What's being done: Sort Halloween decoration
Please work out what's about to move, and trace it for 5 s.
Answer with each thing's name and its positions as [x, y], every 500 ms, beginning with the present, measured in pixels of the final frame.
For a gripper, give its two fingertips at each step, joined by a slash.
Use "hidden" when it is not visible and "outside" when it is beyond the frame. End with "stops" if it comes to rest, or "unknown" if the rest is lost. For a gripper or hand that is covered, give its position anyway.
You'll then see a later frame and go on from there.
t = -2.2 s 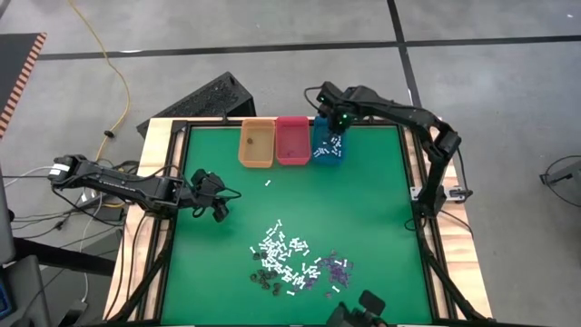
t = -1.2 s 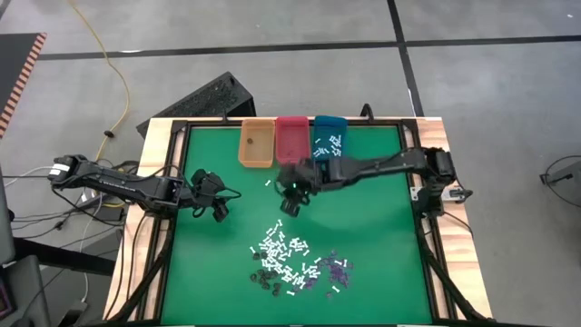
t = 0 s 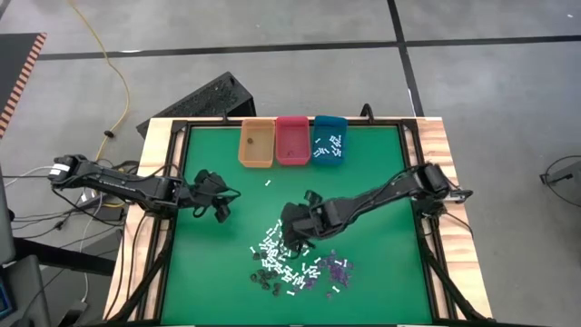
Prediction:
robot's left gripper: [230, 189]/[235, 197] [237, 185]/[240, 194] [227, 178]/[230, 187] [225, 177]/[228, 185] [229, 191]/[227, 201] [228, 200]/[224, 211] [230, 201]/[226, 212] [233, 204]/[230, 214] [233, 202]/[230, 211] [234, 197]/[232, 206] [234, 191]/[235, 199]
robot's right gripper: [289, 221]/[292, 214] [304, 185]/[306, 176] [351, 155]/[354, 147] [390, 145]/[393, 138] [396, 164]/[396, 158] [377, 181]/[378, 175] [365, 190]/[366, 184] [365, 190]/[365, 184] [363, 191]/[363, 186] [359, 191]/[360, 186] [317, 221]/[318, 215]

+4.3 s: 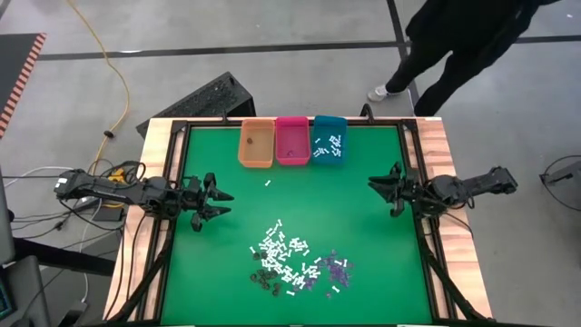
robot's right gripper: [366, 184]/[366, 179] [335, 209]/[336, 204] [297, 226]/[298, 216] [277, 222]/[281, 213] [280, 222]/[285, 213] [284, 218]/[286, 215] [286, 216]/[286, 216] [295, 199]/[295, 199] [310, 159]/[310, 159] [326, 131]/[326, 130] [330, 125]/[330, 125]

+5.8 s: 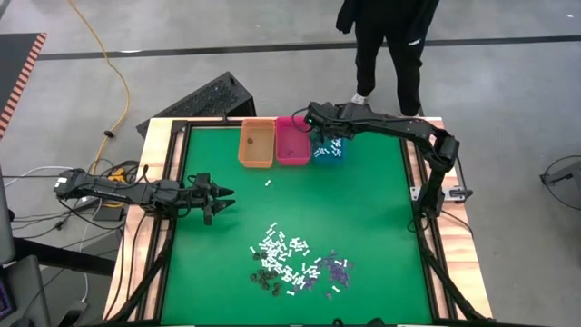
robot's right gripper: [333, 129]/[334, 128] [331, 139]/[335, 137] [297, 157]/[301, 152] [274, 182]/[274, 175] [267, 190]/[266, 181] [267, 190]/[265, 181] [271, 189]/[270, 182] [271, 191]/[270, 186] [272, 190]/[272, 189] [276, 181]/[277, 177] [271, 192]/[273, 182]

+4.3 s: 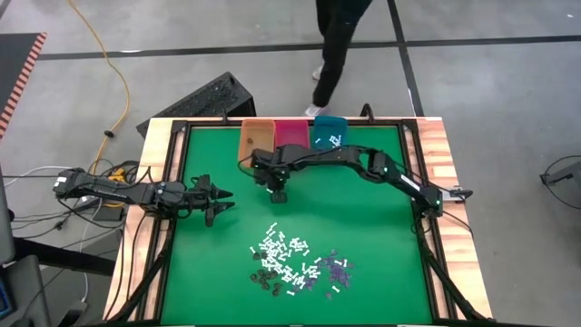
white toy bone: [269, 190] hidden hidden hidden hidden hidden hidden hidden hidden hidden [330, 143]
robot's right gripper: [274, 186]/[274, 184] [276, 188]/[277, 180] [266, 193]/[268, 183] [270, 197]/[272, 187] [273, 191]/[273, 191] [276, 187]/[276, 187] [303, 151]/[303, 151] [331, 125]/[332, 124] stops

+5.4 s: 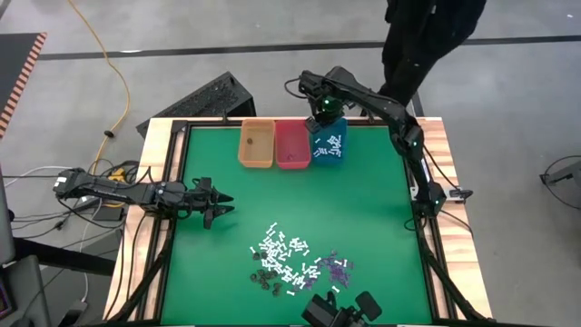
robot's right gripper: [328, 128]/[333, 124] [315, 148]/[319, 145] [299, 206]/[298, 200] [274, 224]/[271, 218] [277, 228]/[274, 222] [273, 228]/[271, 223] [273, 226]/[273, 226] [276, 219]/[276, 219] [292, 176]/[292, 176] [322, 133]/[322, 133] [316, 153]/[317, 153]

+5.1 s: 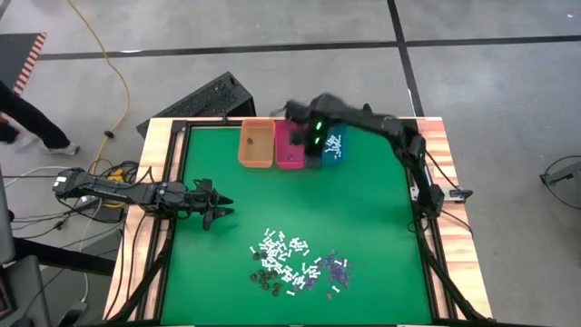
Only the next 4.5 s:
white toy bone: [267, 232] [267, 232] [267, 232] hidden hidden hidden hidden [277, 198] [283, 191] [288, 184]
robot's right gripper: [309, 165]/[309, 165] [272, 218]/[271, 215] [267, 229]/[263, 223] [268, 237]/[264, 231] [268, 237]/[265, 232] [268, 232]/[268, 232] [270, 218]/[270, 218] [301, 172]/[301, 172] [326, 139]/[328, 136] [315, 156]/[317, 150]

